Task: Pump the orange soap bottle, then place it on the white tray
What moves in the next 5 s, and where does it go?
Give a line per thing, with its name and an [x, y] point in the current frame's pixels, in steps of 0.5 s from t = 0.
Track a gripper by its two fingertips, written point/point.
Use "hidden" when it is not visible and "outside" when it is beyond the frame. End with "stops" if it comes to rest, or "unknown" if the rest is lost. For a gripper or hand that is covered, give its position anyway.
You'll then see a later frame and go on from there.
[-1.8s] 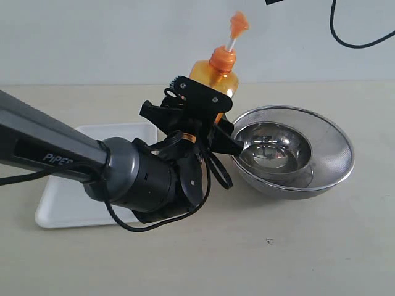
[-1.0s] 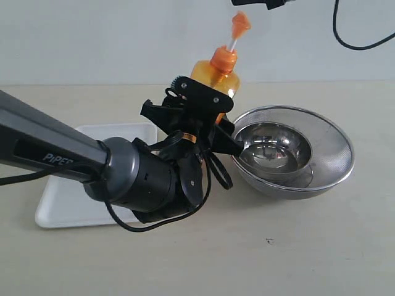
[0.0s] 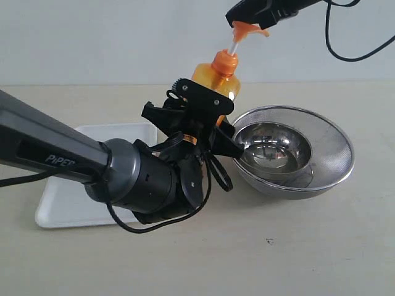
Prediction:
orange soap pump bottle: [206, 112] [206, 112] [206, 112] [206, 112] [206, 112] [206, 112] [206, 112] [205, 110] [203, 106] stops
robot's left gripper: [187, 102]/[222, 118] [187, 102]/[221, 118] [187, 102]/[221, 118] [187, 102]/[221, 118] [187, 102]/[221, 118] [187, 102]/[221, 118] [187, 102]/[221, 118] [187, 102]/[221, 118] [187, 101]/[221, 119] [183, 92]/[216, 110] [188, 93]/[221, 110]
robot's right gripper: [229, 19]/[229, 19] [232, 19]/[232, 19] [234, 25]/[234, 25] [237, 30]/[237, 30] [237, 30]/[237, 30] [238, 31]/[238, 31] [239, 31]/[239, 31] [239, 31]/[239, 31] [244, 16]/[244, 16] [252, 2]/[252, 2] outside

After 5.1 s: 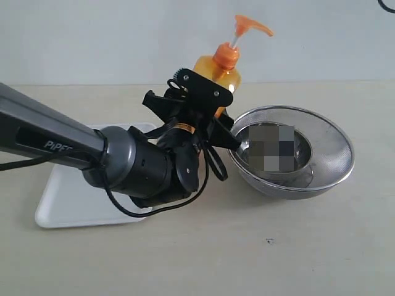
robot's right gripper: outside outside outside [259, 8]/[259, 8] [258, 15]/[258, 15] [257, 18]/[257, 18] [257, 18]/[257, 18] [255, 27]/[255, 27] [255, 29]/[255, 29] [254, 28]/[254, 28] [252, 26]/[252, 26]

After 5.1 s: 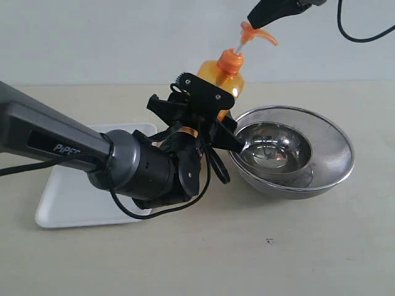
orange soap pump bottle: [206, 108] [204, 108] [203, 107] [202, 107] [202, 107] [202, 107] [201, 108] [200, 108] [198, 108] stops
robot's left gripper: [195, 97]/[228, 113] [193, 97]/[227, 112] [191, 96]/[224, 111] [191, 96]/[224, 111] [190, 96]/[224, 111] [190, 96]/[224, 111] [190, 96]/[223, 111] [189, 95]/[223, 110] [185, 95]/[219, 109] stops
robot's right gripper: [250, 27]/[250, 27] [244, 28]/[244, 28] [240, 31]/[240, 31] [240, 31]/[240, 31] [239, 38]/[239, 38] [238, 39]/[238, 39] [237, 42]/[237, 42] [235, 43]/[235, 43] [226, 51]/[226, 51] stops

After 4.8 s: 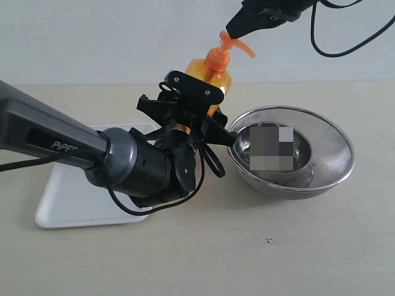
robot's right gripper: [226, 52]/[226, 52] [226, 52]/[226, 52] [226, 52]/[226, 52] [226, 52]/[226, 52] [226, 52]/[226, 52] [226, 52]/[226, 52] [231, 46]/[231, 46] [239, 9]/[239, 9] outside outside [249, 4]/[249, 4]

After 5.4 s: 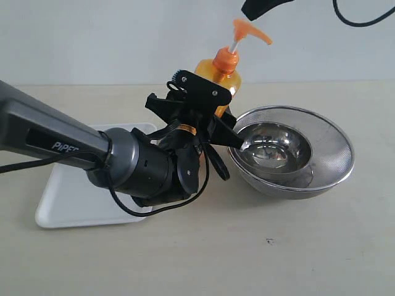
robot's right gripper: [244, 12]/[244, 12] [251, 2]/[251, 2] outside [239, 13]/[239, 13] [239, 21]/[239, 21] [236, 24]/[236, 24] [231, 28]/[231, 28] [234, 30]/[234, 30] [233, 32]/[233, 32] [233, 32]/[233, 32] [238, 39]/[238, 39]

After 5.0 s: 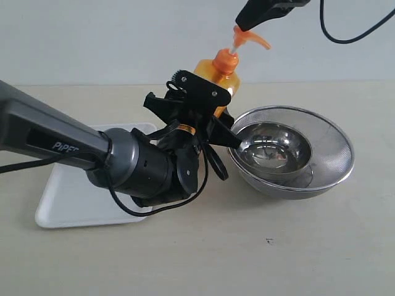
robot's right gripper: [238, 39]/[238, 39] [238, 39]/[238, 39] [238, 48]/[238, 48] [239, 54]/[239, 54] [247, 113]/[247, 113] [250, 97]/[250, 97] [270, 35]/[270, 35] outside outside outside outside

